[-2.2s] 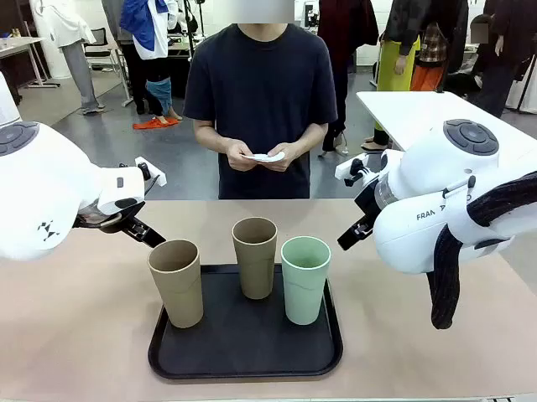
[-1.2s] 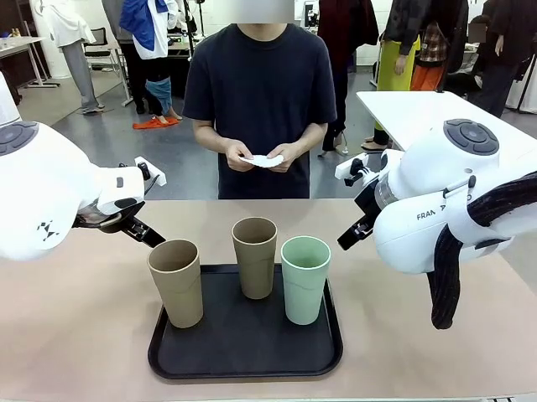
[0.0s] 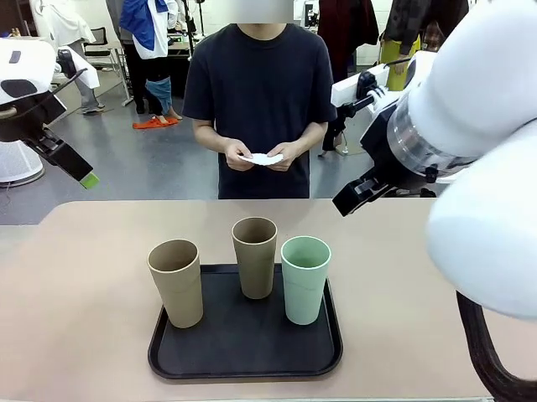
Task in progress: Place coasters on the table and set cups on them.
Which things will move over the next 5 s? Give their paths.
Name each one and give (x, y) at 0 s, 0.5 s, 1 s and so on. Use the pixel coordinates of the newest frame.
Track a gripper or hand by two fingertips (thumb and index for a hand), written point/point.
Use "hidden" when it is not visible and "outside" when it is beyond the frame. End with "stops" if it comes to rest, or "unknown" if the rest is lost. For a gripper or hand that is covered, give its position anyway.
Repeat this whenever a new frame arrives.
white scalloped coaster: (258, 159) (258, 160) (258, 160) (257, 160) (257, 160) (257, 160) (257, 159) (258, 158) (216, 174) (165, 195) (114, 216)
hand on the left: (251, 157)/(253, 163) (251, 157)/(253, 164) (250, 158)/(253, 165) (249, 158)/(253, 165) (249, 158)/(253, 165) (250, 157)/(253, 164) (250, 157)/(253, 163) (251, 156)/(253, 163) (211, 171)/(210, 175) (161, 190)/(155, 190) (111, 210)/(101, 205)
robot's left gripper: (93, 184)/(62, 159) (93, 185)/(62, 160) (93, 185)/(62, 160) (93, 185)/(62, 160) (62, 145)/(58, 147) outside outside outside outside stops
robot's right gripper: (391, 182)/(345, 208) (390, 186)/(345, 212) (409, 169)/(361, 189) (423, 160)/(373, 179) (449, 147)/(413, 128) (494, 167)/(493, 115) outside outside outside outside outside

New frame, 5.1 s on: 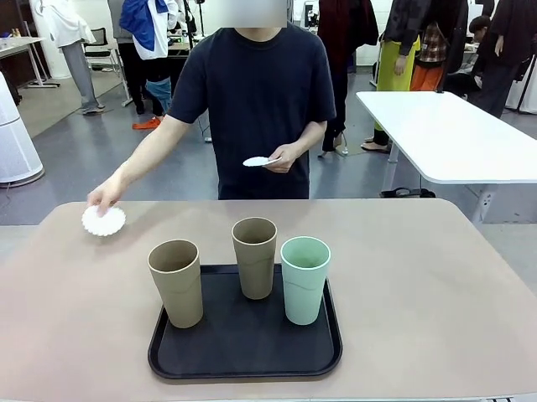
white scalloped coaster: (103, 220) (100, 227) (96, 233) (93, 239) stops
stack of white coasters: (261, 161) (254, 163) (248, 164) (243, 166) (244, 167) (247, 168) (259, 167) (266, 164) stops
hand on the left: (101, 214)/(90, 209) (150, 196)/(143, 195) (198, 178)/(196, 182) (238, 164)/(239, 171) (238, 165)/(240, 172) (242, 166)/(242, 173) (253, 164)/(253, 171) (259, 161)/(259, 168) stops
hand on the right: (269, 158)/(264, 166) (262, 160)/(258, 168) (255, 162)/(252, 169) (249, 163)/(247, 171) (250, 164)/(248, 172) (253, 165)/(251, 173) (266, 163)/(264, 172) (272, 160)/(269, 169) stops
robot's left gripper: outside outside outside outside outside outside outside (8, 218)/outside (30, 195)/(44, 183) (31, 221)/(69, 202) (51, 226)/(81, 200)

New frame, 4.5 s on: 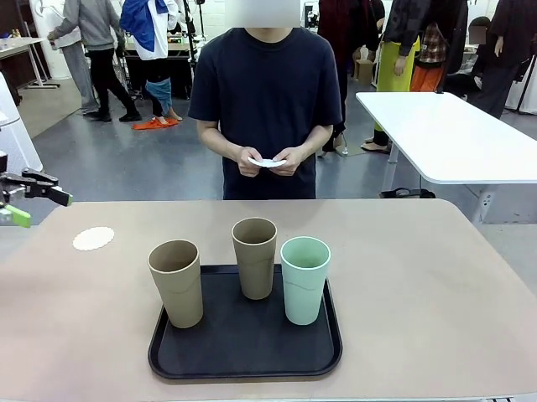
robot's left gripper: (31, 221)/(69, 202) (51, 226)/(81, 200) (46, 227)/(79, 202) (55, 258)/(86, 230) (102, 292)/(126, 264) (118, 281)/(138, 254) (120, 284)/(141, 257) (146, 286)/(164, 259) (143, 293)/(166, 267) (139, 293)/(167, 266) (137, 298)/(167, 268)

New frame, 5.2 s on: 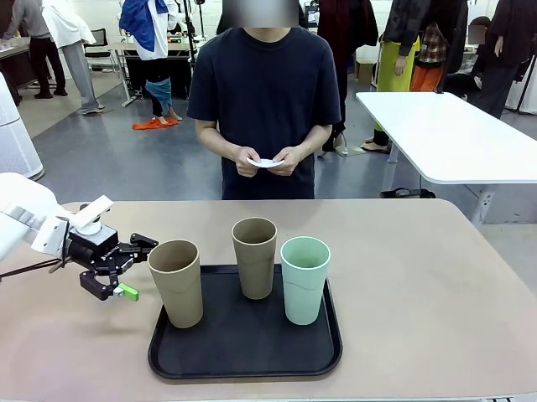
brown plastic cup: (177, 282) (177, 282) (177, 282) (177, 282) (178, 282) (177, 269) (165, 213) (154, 166) (154, 171) (77, 127) (15, 122)
robot's left gripper: (139, 297)/(169, 267) (151, 298)/(180, 268) (162, 303)/(191, 273) (167, 309)/(196, 279) (182, 305)/(197, 291) (179, 308)/(201, 286) (174, 258)/(197, 233) (156, 201)/(180, 174) (157, 204)/(181, 177) (86, 156)/(103, 137) (23, 145)/(35, 129)

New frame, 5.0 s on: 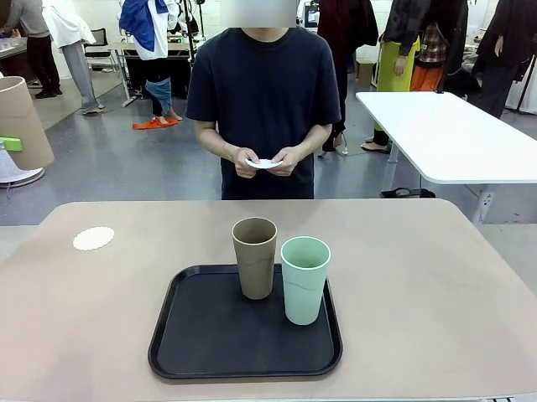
brown plastic cup: (15, 122) (16, 124) (29, 136) (61, 183) (70, 201) (76, 203) (77, 203) (81, 207) stops
robot's left gripper: (23, 145)/(35, 129) (24, 146)/(36, 130) (39, 158)/(52, 144) (68, 201)/(79, 189) (74, 221)/(86, 206) (81, 223)/(94, 208) (82, 223)/(94, 207) (86, 226)/(97, 209) (86, 229)/(97, 213) (86, 230)/(97, 212) (83, 233)/(97, 214)

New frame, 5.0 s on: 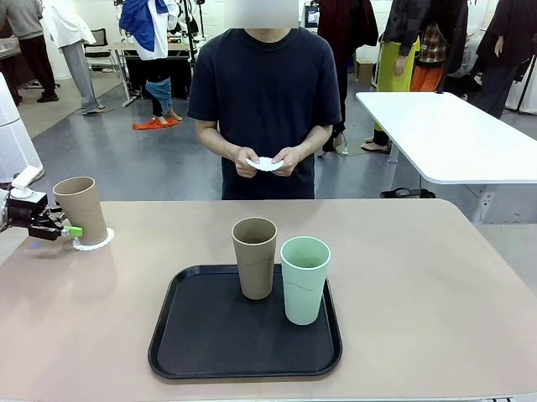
robot's left gripper: (83, 233)/(97, 214) (81, 238)/(95, 219) (67, 241)/(83, 221) (6, 211)/(25, 190) outside/(8, 142) outside outside outside outside outside (9, 238)/(6, 243)

